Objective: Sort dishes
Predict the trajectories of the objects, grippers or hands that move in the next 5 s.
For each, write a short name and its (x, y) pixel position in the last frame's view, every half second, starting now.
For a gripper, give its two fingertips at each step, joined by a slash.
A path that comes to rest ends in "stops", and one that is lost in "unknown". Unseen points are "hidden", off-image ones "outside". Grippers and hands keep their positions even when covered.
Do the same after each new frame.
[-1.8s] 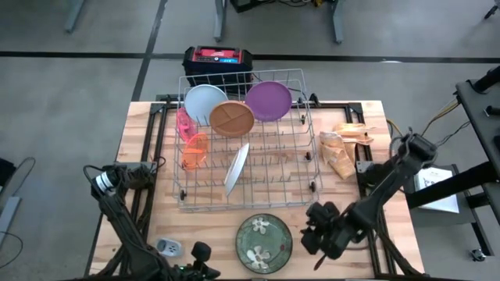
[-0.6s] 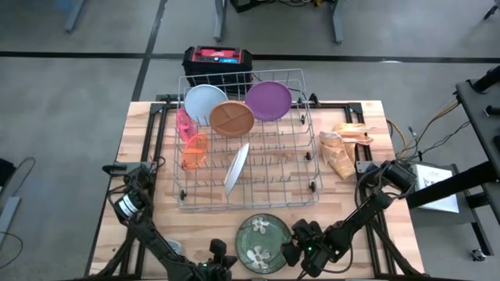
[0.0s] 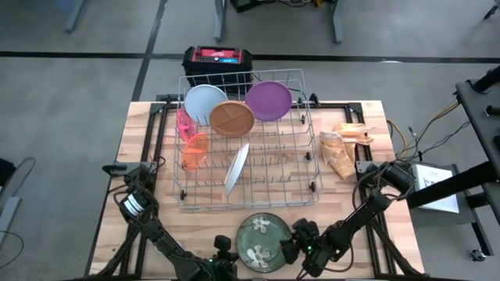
green floral plate with dark underside: (263, 243) (261, 240) (263, 242) (268, 234) (278, 207) (301, 148) (298, 128) (287, 132) (297, 145) (284, 155) (280, 158)
robot's left gripper: (240, 254)/(240, 254) (240, 254)/(240, 254) (237, 259)/(237, 259) (234, 261)/(234, 261) (223, 267)/(223, 267) (219, 250)/(219, 250) (219, 230)/(219, 230) (215, 220)/(215, 220) stops
robot's right gripper: (279, 241)/(286, 235) (279, 231)/(280, 230) (282, 230)/(282, 230) (285, 220)/(285, 220) (299, 196)/(299, 196) (328, 146)/(328, 146) (322, 127)/(322, 127) (306, 131)/(306, 131) (306, 145)/(306, 145) (288, 159)/(288, 159) (282, 163)/(282, 163)

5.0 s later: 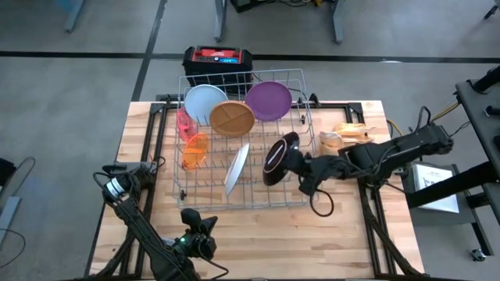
green floral plate with dark underside: (280, 158) (276, 163) (274, 164) (272, 170) stops
robot's left gripper: (217, 217)/(217, 217) (217, 217)/(217, 217) (217, 217)/(217, 217) (217, 217)/(217, 217) (217, 217)/(217, 217) (217, 217)/(217, 217) (225, 223)/(225, 223) (252, 257)/(252, 257) (263, 265)/(263, 265) (271, 273)/(271, 273) (238, 240)/(238, 240)
robot's right gripper: (282, 163)/(282, 163) (275, 170)/(275, 170) (274, 171)/(271, 170) (275, 171)/(270, 169) (277, 165)/(270, 161) (288, 164)/(280, 158) (303, 174)/(300, 163) (305, 218)/(301, 204) (284, 245)/(280, 234) (276, 226)/(273, 218) (299, 211)/(297, 204)

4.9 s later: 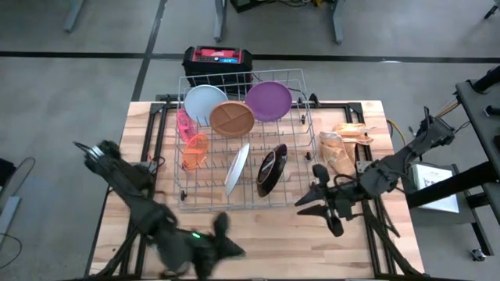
robot's left gripper: (250, 259)/(250, 259) (209, 200)/(209, 200) (198, 188)/(198, 188) (198, 181)/(198, 181) (197, 173)/(197, 173) (196, 172)/(196, 172) (182, 145)/(182, 145) (157, 113)/(157, 113) (159, 97)/(159, 97) stops
robot's right gripper: (295, 214)/(293, 207) (304, 202)/(303, 196) (317, 169)/(317, 167) (333, 168)/(333, 168) (321, 174)/(321, 173) (318, 178)/(318, 177) (316, 182)/(316, 182) stops

